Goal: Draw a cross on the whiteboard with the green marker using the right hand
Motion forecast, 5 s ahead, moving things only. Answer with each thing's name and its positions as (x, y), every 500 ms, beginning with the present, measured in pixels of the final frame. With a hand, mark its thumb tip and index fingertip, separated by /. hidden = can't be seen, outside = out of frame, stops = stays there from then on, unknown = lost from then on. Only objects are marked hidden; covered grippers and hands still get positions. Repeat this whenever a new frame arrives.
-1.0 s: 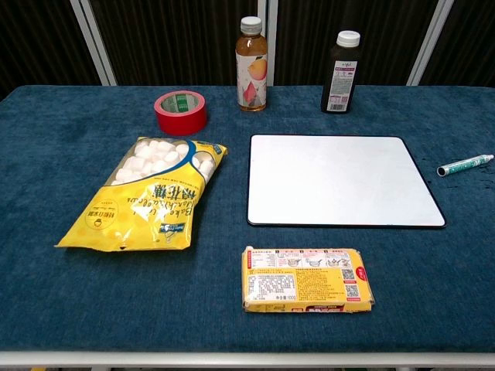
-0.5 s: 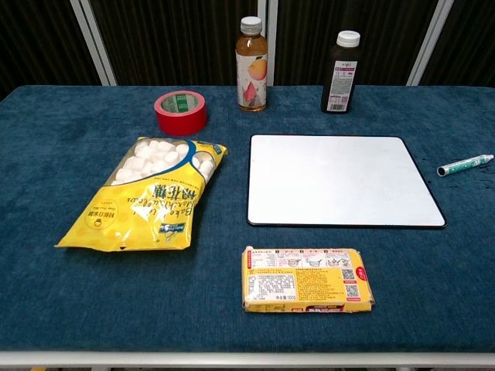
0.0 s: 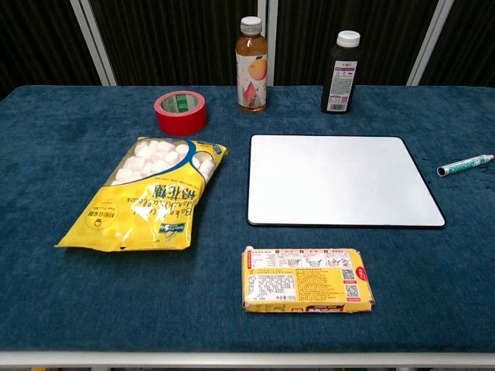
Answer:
green marker: (466, 165) (466, 165) (466, 165) (466, 166) (459, 148) (404, 115) (329, 128) (321, 133) (340, 136) (340, 128) (336, 125)
right robot hand: outside (476, 168)/(457, 148) (466, 172)/(450, 157) (460, 174)/(448, 162) (452, 156)/(443, 143) (403, 111)/(402, 98) (330, 117)/(334, 104) (323, 123)/(327, 109) (341, 127)/(344, 114) (341, 120)/(344, 106) (336, 116)/(339, 104)

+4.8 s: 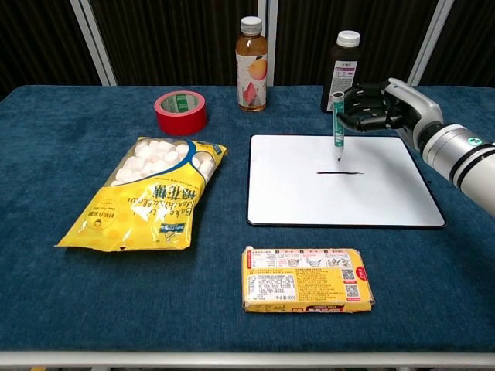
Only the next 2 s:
green marker: (339, 125) (331, 125) (344, 156) (395, 126) (465, 133)
right robot hand: (339, 116)/(342, 104) (332, 116)/(335, 104) (343, 149)/(341, 138) (393, 121)/(392, 111) (463, 139)/(456, 128)

